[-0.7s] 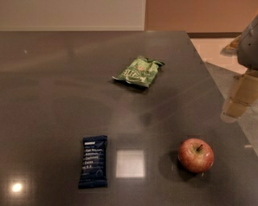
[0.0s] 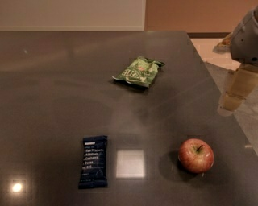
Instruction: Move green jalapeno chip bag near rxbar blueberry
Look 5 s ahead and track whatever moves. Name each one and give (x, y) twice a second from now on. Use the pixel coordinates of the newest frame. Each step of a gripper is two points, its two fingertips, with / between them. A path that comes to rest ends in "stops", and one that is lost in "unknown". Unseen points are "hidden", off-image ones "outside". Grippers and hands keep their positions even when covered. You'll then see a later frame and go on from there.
green jalapeno chip bag: (139, 72) (139, 72) (139, 72) (139, 72) (139, 72) (139, 72) (139, 72) (140, 72) (141, 72) (139, 74) (131, 81)
robot gripper: (214, 51)/(223, 114) (198, 48)/(212, 104) (183, 46)/(200, 93) (168, 46)/(187, 89) (148, 49)/(168, 85) (140, 52)/(161, 86) (138, 60)/(154, 84) (140, 67)/(149, 81) (142, 70)/(148, 76) (139, 69)/(146, 75) (131, 75)/(139, 81)

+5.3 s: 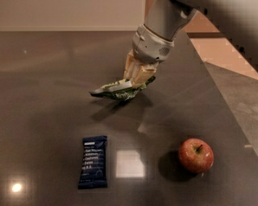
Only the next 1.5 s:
green jalapeno chip bag: (125, 87) (117, 101) (110, 113) (116, 121)
robot gripper: (126, 81)/(134, 88) (117, 95)/(126, 101) (110, 106)/(120, 112) (106, 104)/(121, 121)

